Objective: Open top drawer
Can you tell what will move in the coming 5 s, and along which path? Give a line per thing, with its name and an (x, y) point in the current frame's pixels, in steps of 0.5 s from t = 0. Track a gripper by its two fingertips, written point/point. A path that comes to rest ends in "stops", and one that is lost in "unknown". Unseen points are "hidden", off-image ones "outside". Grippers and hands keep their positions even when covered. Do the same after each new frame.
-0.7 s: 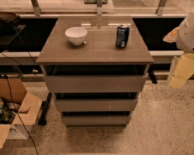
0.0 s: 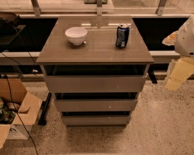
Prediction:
robot gripper with yellow fingers: (168, 92)/(164, 88) (159, 96)/(155, 92) (150, 101)/(147, 96) (143, 104)/(140, 100) (138, 105)/(136, 101) (132, 101)/(130, 97) (125, 98)/(124, 94) (120, 94)/(120, 91) (119, 93)/(119, 89) (119, 89)/(119, 86) (121, 86)/(121, 83)

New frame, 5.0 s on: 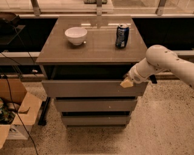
gray cabinet drawer: (95, 82) (95, 82) (95, 82) (95, 83) (95, 83) (95, 86) (95, 87) (95, 88) (95, 89) (95, 89) (95, 92)
robot gripper with yellow fingers: (121, 86)/(121, 83) (121, 85)/(120, 83) (120, 88)/(119, 85) (121, 96)/(120, 93) (123, 103)/(122, 99) (124, 97)/(123, 93) (125, 98)/(124, 94) (126, 102)/(125, 98) (126, 106)/(125, 102) (129, 112)/(128, 108) (130, 113)/(128, 108)

